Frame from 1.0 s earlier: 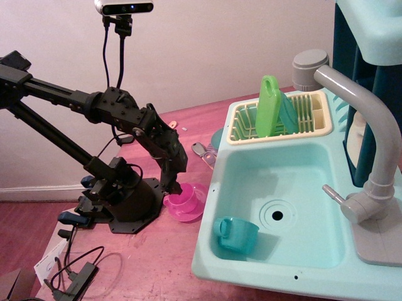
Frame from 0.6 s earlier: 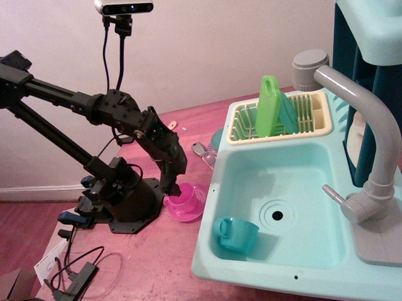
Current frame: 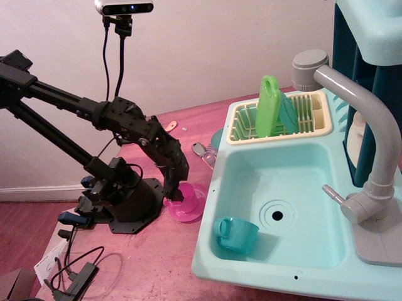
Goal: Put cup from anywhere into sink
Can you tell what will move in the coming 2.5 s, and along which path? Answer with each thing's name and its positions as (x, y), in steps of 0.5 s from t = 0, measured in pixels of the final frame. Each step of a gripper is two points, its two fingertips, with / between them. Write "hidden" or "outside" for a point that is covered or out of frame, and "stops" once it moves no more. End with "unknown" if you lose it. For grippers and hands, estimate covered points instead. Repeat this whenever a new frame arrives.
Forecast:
pink plastic cup: (182, 198) (182, 199) (184, 201) (198, 194) (221, 181) (239, 170)
black robot gripper: (169, 198)/(181, 199) (178, 202)/(188, 198) (179, 200)/(190, 193) (192, 192)/(205, 185) (214, 179)/(229, 171) (232, 169)/(248, 161)

